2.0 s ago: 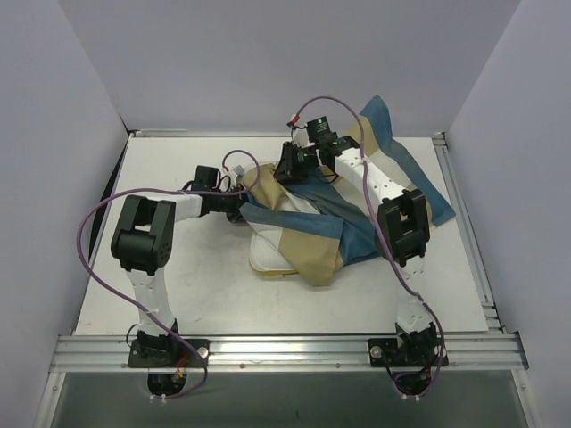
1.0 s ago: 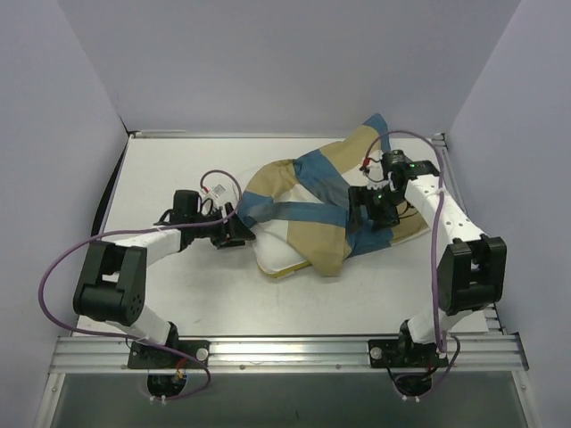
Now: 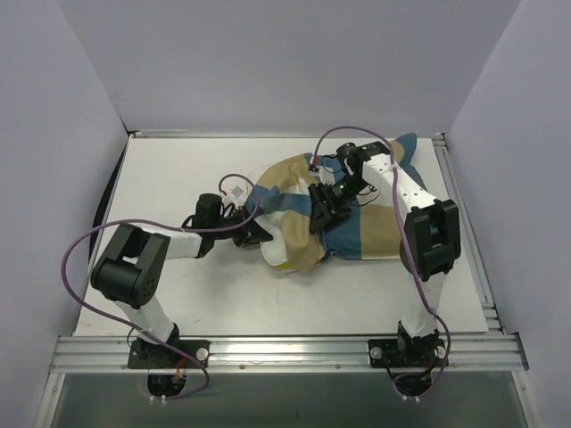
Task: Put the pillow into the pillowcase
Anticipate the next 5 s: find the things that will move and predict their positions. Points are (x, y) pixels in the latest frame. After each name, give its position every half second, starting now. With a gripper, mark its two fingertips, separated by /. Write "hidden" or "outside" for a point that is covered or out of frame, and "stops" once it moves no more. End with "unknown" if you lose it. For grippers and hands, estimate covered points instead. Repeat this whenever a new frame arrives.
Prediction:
white pillow with yellow band: (312, 212) (312, 212) (314, 212) (305, 198) (280, 164) (273, 160) (296, 205) (294, 210) (294, 210) (290, 212) (294, 229)
blue, tan and white checked pillowcase: (341, 204) (339, 206) (346, 205) (332, 188) (286, 174) (268, 173) (300, 196) (294, 194) (295, 194) (295, 193) (283, 216)
robot's left gripper: (272, 237)/(273, 237) (233, 205)/(242, 201) (258, 214)/(267, 210) (259, 186)/(259, 186) (210, 87)/(210, 87) (298, 214)/(307, 218) (285, 142)/(298, 153) (318, 193)/(326, 207) (327, 193)/(327, 193) (355, 216)/(355, 216) (307, 176)/(320, 185)
robot's right gripper: (311, 232)/(321, 232) (340, 170)/(357, 171) (314, 186)/(316, 186) (271, 176)/(272, 176) (228, 123)/(232, 119) (338, 207)/(354, 217) (379, 210)/(398, 222) (355, 228)/(358, 230) (354, 228)/(357, 230) (351, 198)/(353, 201) (363, 188)/(381, 206)

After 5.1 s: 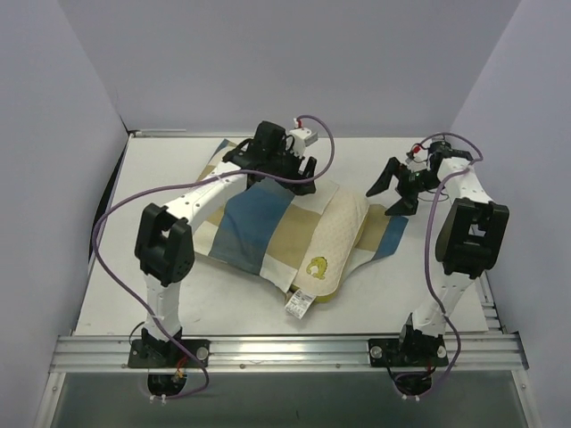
white pillow with yellow band: (294, 231) (292, 231) (290, 243) (288, 263) (292, 273) (296, 279) (297, 274) (294, 244) (278, 222) (271, 228) (268, 227)
blue, tan and white checked pillowcase: (282, 219) (279, 219) (269, 240) (254, 275) (260, 289) (263, 295) (267, 284) (268, 243) (260, 213) (258, 218) (249, 218)
robot's left gripper: (301, 180)/(316, 191) (295, 227)/(309, 243) (314, 235)/(314, 235) (326, 234)/(326, 234) (276, 194)/(290, 202) (280, 218)/(295, 222) (320, 207)/(320, 207) (341, 191)/(341, 191) (314, 175)/(324, 181) (287, 221)/(301, 235) (296, 242)/(296, 242)
robot's right gripper: (365, 195)/(384, 213) (339, 232)/(349, 244) (338, 230)/(340, 232) (322, 215)/(323, 218) (330, 251)/(335, 256) (331, 214)/(345, 221) (321, 233)/(323, 236) (320, 216)/(321, 219) (316, 187)/(323, 201) (325, 228)/(338, 239) (316, 245)/(318, 247)

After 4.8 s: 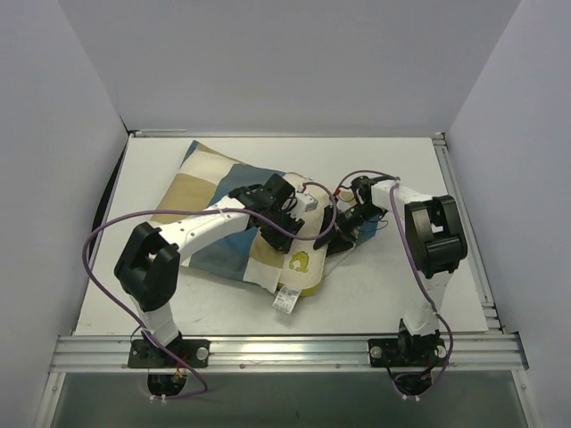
white pillow with yellow band: (269, 228) (265, 224) (261, 221) (257, 220) (257, 211) (271, 199) (275, 199) (285, 200) (299, 201) (301, 204) (313, 206)
blue, tan and white checked pillowcase: (254, 218) (241, 217) (231, 217) (227, 217) (236, 214) (261, 213) (263, 214) (272, 217) (284, 221) (285, 220) (294, 221)
robot's left gripper: (284, 247)/(288, 251) (311, 225)/(313, 227) (292, 215)/(312, 233) (294, 220)/(316, 236) (302, 209)/(302, 209) (311, 184)/(311, 184) (311, 181)/(311, 181) (277, 189)/(277, 189) (290, 210)/(290, 210) (284, 219)/(284, 219) (298, 224)/(298, 224)
robot's right gripper: (315, 248)/(322, 254) (308, 230)/(310, 233) (329, 221)/(339, 233) (325, 224)/(334, 233) (327, 225)/(338, 233) (306, 210)/(317, 218) (295, 219)/(297, 221) (348, 221)/(349, 222) (357, 218)/(359, 220) (363, 219)/(367, 222) (358, 192)/(368, 194)

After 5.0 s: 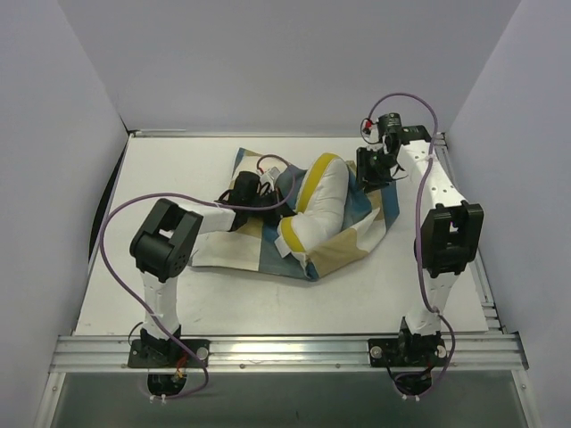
white pillow with yellow band: (314, 206) (318, 206) (319, 206) (316, 206) (318, 219) (301, 227) (297, 231) (295, 238) (293, 248) (293, 249) (290, 239)
blue, tan and white checked pillowcase: (294, 221) (298, 221) (298, 221) (298, 220) (297, 228) (273, 232) (276, 233) (276, 234) (271, 243) (264, 246) (255, 239)
robot's left gripper: (300, 224)/(300, 224) (305, 224)/(305, 224) (302, 223)/(302, 223) (298, 222)/(298, 222) (309, 231)/(315, 234) (297, 190)/(316, 200) (309, 182)/(329, 187) (320, 207)/(320, 207) (318, 234)/(318, 234) (317, 225)/(319, 228) (287, 191)/(300, 204)
robot's right gripper: (356, 191)/(365, 192) (355, 216)/(371, 216) (360, 216)/(363, 217) (361, 179)/(363, 180) (347, 182)/(349, 183) (339, 199)/(340, 200) (335, 205)/(337, 206) (338, 207)/(339, 208) (347, 202)/(348, 203) (348, 211)/(350, 211) (334, 196)/(336, 197)

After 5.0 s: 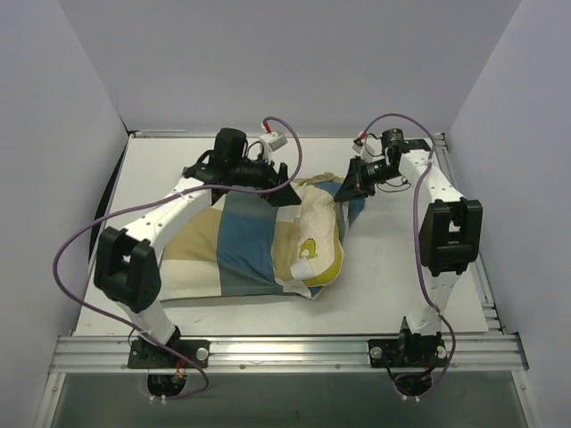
white pillow with yellow band: (290, 239) (288, 235) (286, 227) (282, 223) (280, 220) (279, 218) (279, 213) (278, 205) (277, 204) (275, 202) hidden
blue, tan and white checked pillowcase: (255, 239) (252, 235) (256, 232) (251, 226) (249, 222) (249, 221) (251, 216) (258, 207) (260, 206) (261, 203) (249, 200)
robot's left gripper: (289, 189)/(301, 201) (306, 237)/(320, 264) (324, 254)/(335, 285) (321, 241)/(321, 242) (311, 224)/(311, 224) (313, 222)/(313, 222) (308, 220)/(308, 220) (309, 219)/(326, 223) (302, 216)/(306, 218) (310, 228)/(317, 228) (269, 208)/(284, 209)
robot's right gripper: (335, 199)/(336, 200) (331, 202)/(332, 204) (332, 200)/(334, 201) (332, 198)/(333, 199) (357, 200)/(367, 208) (326, 225)/(336, 231) (332, 221)/(333, 222) (336, 219)/(337, 220) (331, 211)/(332, 212) (318, 220)/(319, 221) (315, 188)/(317, 189)

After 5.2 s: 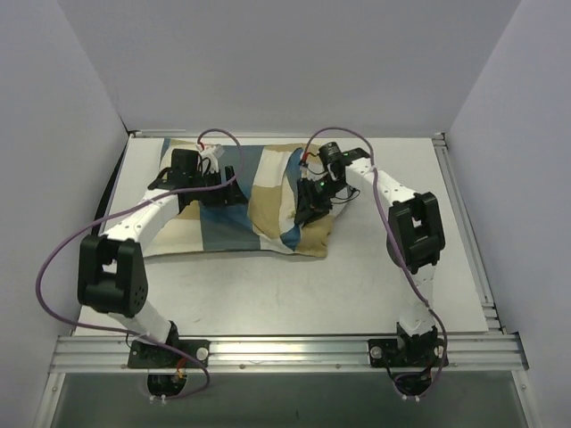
blue, tan and white checked pillowcase: (244, 199) (252, 202) (251, 202) (253, 203) (282, 206) (303, 200) (311, 200) (309, 201) (301, 205) (297, 208) (294, 208)
robot's left gripper: (231, 203)/(248, 201) (225, 222)/(242, 222) (229, 225)/(246, 228) (238, 227)/(244, 228) (259, 229)/(259, 229) (202, 204)/(222, 208) (193, 243)/(209, 258) (208, 252)/(209, 253) (182, 224)/(182, 224) (178, 243)/(191, 252) (172, 201)/(186, 197)
robot's right gripper: (297, 222)/(303, 223) (360, 202)/(371, 206) (301, 204)/(312, 205) (290, 205)/(292, 206) (281, 217)/(283, 217) (330, 208)/(353, 211) (413, 253)/(443, 248) (412, 250)/(427, 247) (445, 226)/(451, 227) (393, 223)/(412, 231) (388, 190)/(402, 202)

